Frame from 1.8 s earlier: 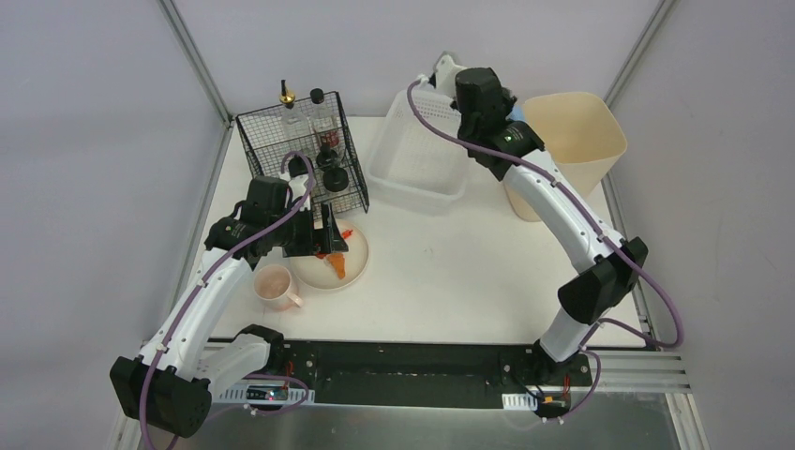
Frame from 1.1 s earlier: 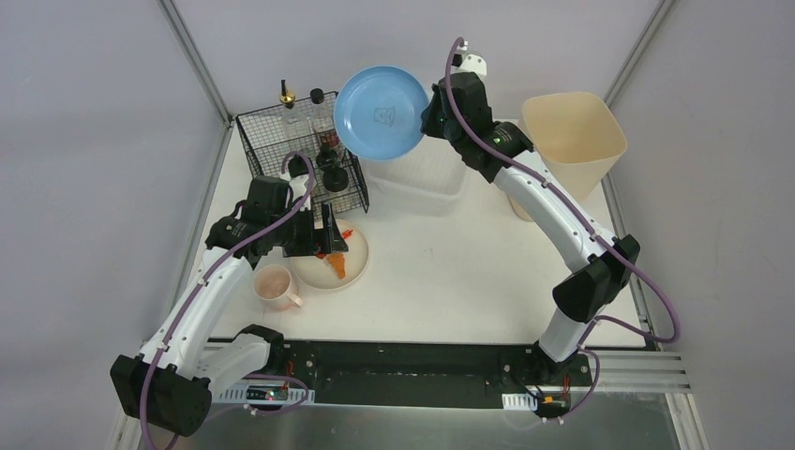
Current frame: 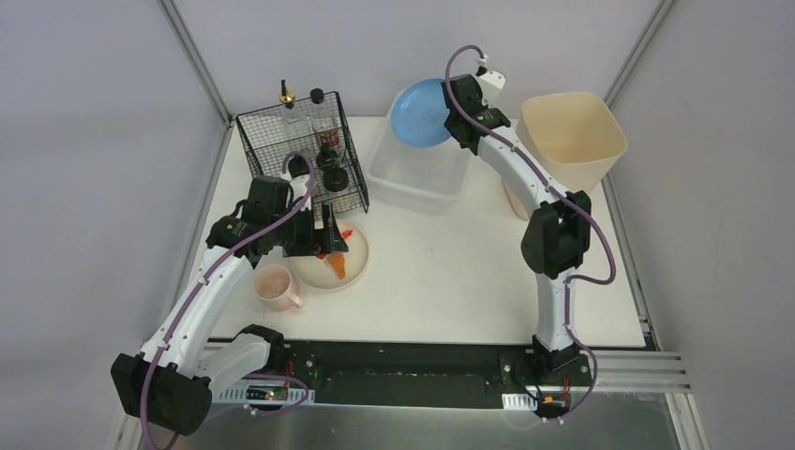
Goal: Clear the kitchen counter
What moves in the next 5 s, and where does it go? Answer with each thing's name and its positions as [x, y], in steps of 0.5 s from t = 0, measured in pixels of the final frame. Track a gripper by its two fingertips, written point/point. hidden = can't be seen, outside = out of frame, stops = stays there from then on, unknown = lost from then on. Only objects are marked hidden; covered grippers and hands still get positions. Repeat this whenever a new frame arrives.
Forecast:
blue plate: [425, 113] [430, 129] [431, 136] [432, 142] [432, 144] [432, 144] [430, 149] [436, 166] [442, 185] [444, 195] [445, 195]
white plastic basket: [420, 150] [421, 148] [424, 146] [428, 145] [429, 144] [429, 144] [429, 149] [434, 166] [438, 187] [440, 198] [440, 198]
robot's left gripper: [320, 249]/[347, 247] [320, 250]/[348, 247] [320, 250]/[348, 247] [320, 250]/[348, 247] [318, 249]/[346, 247] [317, 251]/[346, 249] [315, 250]/[345, 248] [312, 247]/[342, 246] [310, 246]/[340, 245] [305, 244]/[336, 242] [289, 238]/[322, 236]
robot's right gripper: [462, 122]/[462, 122] [462, 141]/[462, 141] [454, 140]/[463, 149] [449, 139]/[463, 151] [442, 133]/[460, 144] [440, 158]/[443, 159] [427, 186]/[428, 186] [438, 219]/[438, 219] [447, 250]/[447, 250] [422, 236]/[440, 232] [377, 269]/[402, 264]

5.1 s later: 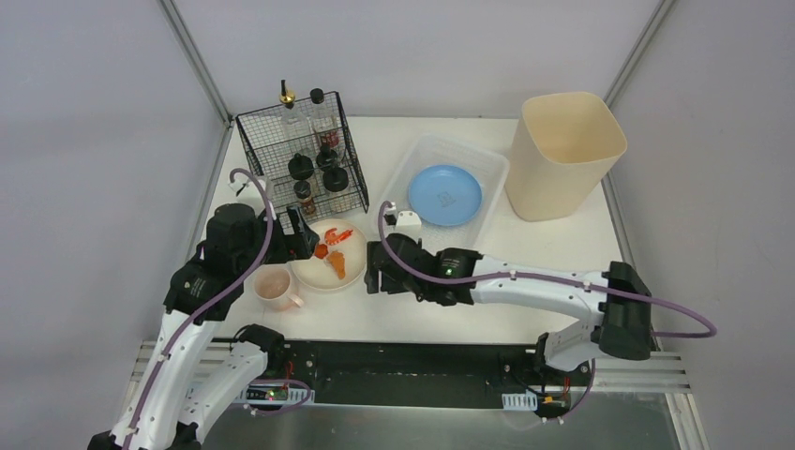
cream plate: [329, 255] [329, 255] [329, 255] [329, 255] [328, 255] [336, 275] [347, 294] [373, 280] [416, 206] [471, 133] [550, 100]
red and white toy shrimp: [337, 236] [337, 236] [337, 236] [337, 236] [328, 254] [337, 275] [350, 292] [374, 279] [414, 207] [470, 135] [548, 102]
orange fried drumstick: [337, 264] [337, 264] [337, 264] [337, 264] [339, 272] [352, 288] [368, 302] [396, 287] [435, 218] [485, 149] [556, 118]
red toy chicken wing: [319, 247] [319, 247] [319, 247] [319, 247] [318, 280] [338, 304] [360, 323] [390, 310] [424, 238] [469, 166] [537, 131]
robot's right gripper: [367, 277]/[392, 274] [346, 282]/[368, 288] [350, 279]/[365, 287] [351, 272]/[358, 278] [357, 276]/[357, 276] [365, 287]/[365, 287] [386, 297]/[386, 297] [415, 280]/[415, 280] [455, 219]/[455, 219] [506, 151]/[506, 151] [590, 123]/[590, 123]

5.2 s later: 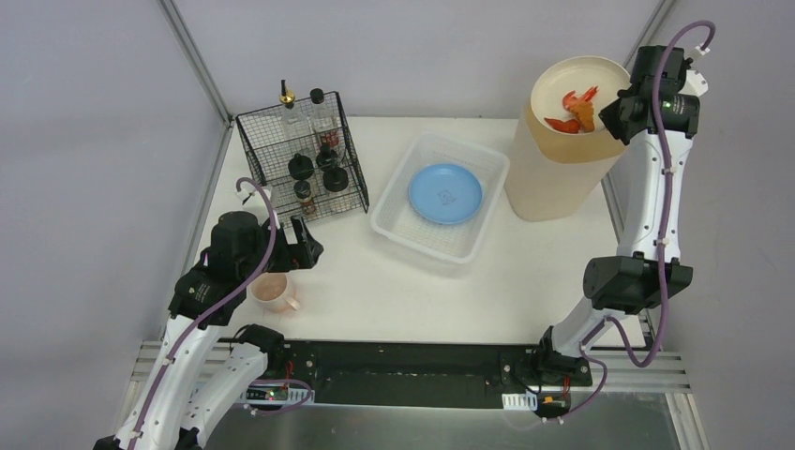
cream plate: [580, 96] [597, 112] [598, 102] [599, 87] [600, 71] [582, 64] [560, 59] [534, 64] [472, 104] [439, 154] [435, 180]
red and white toy shrimp: [579, 98] [595, 114] hidden hidden hidden hidden hidden hidden hidden hidden hidden
orange fried drumstick: [584, 114] [599, 129] hidden hidden hidden hidden hidden hidden hidden hidden hidden
red toy chicken wing: [564, 126] [581, 142] hidden hidden hidden hidden hidden hidden hidden hidden hidden
robot's right gripper: [611, 126]/[611, 126] [633, 135]/[633, 135] [630, 135]/[630, 135] [641, 105]/[641, 105] [651, 84]/[651, 84] [606, 71]/[606, 71] [580, 83]/[580, 83] [584, 80]/[584, 80] [506, 124]/[506, 124] [475, 177]/[475, 177] [471, 195]/[471, 195]

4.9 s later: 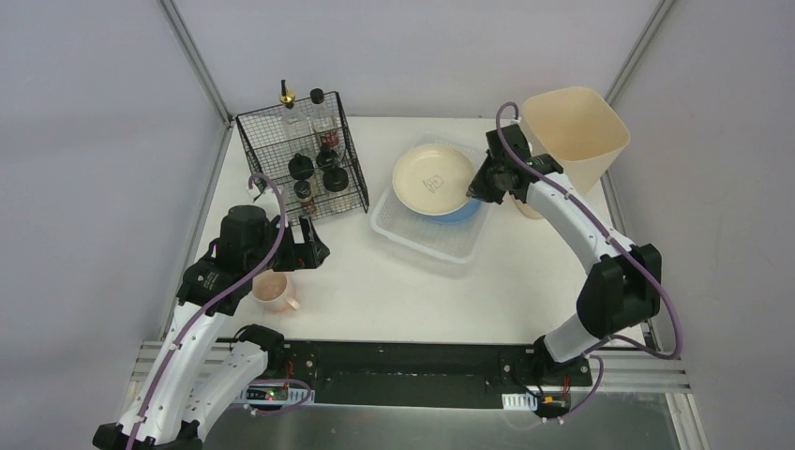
cream plate: [434, 179] [441, 184] [447, 189] stops
robot's left gripper: [296, 250]/[328, 249] [296, 250]/[328, 249] [296, 250]/[328, 249] [296, 250]/[328, 249] [292, 249]/[325, 247] [269, 250]/[304, 243] [245, 251]/[284, 238] [227, 249]/[264, 231] [220, 256]/[253, 232] stops
robot's right gripper: [470, 193]/[470, 193] [480, 196]/[480, 196] [478, 198]/[482, 200] [473, 188]/[485, 196] [446, 180]/[464, 188] [370, 233]/[391, 234] [313, 283]/[333, 280] [284, 281]/[304, 278] [278, 284]/[295, 281] [282, 286]/[293, 284] [296, 288]/[296, 288]

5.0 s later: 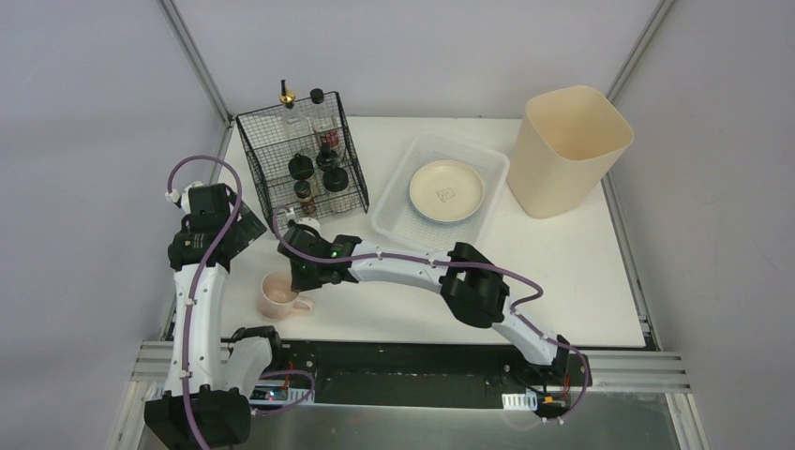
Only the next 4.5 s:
pink mug: [281, 295] [310, 285] [358, 249] [406, 211] [423, 213] [418, 220] stops
robot's left gripper: [221, 254]/[253, 230] [226, 254]/[257, 230] [241, 248]/[271, 231] [276, 241]/[306, 233] [296, 242]/[327, 240] [297, 243]/[331, 242] [296, 243]/[331, 242] [296, 243]/[330, 242] [300, 243]/[334, 243] [321, 249]/[353, 255]
robot's right gripper: [296, 288]/[296, 288] [328, 293]/[329, 293] [369, 239]/[370, 239] [433, 205]/[433, 205] [439, 209]/[439, 209] [432, 216]/[432, 216] [425, 220]/[431, 220] [413, 215]/[431, 214] [405, 215]/[442, 209] [424, 236]/[463, 234]

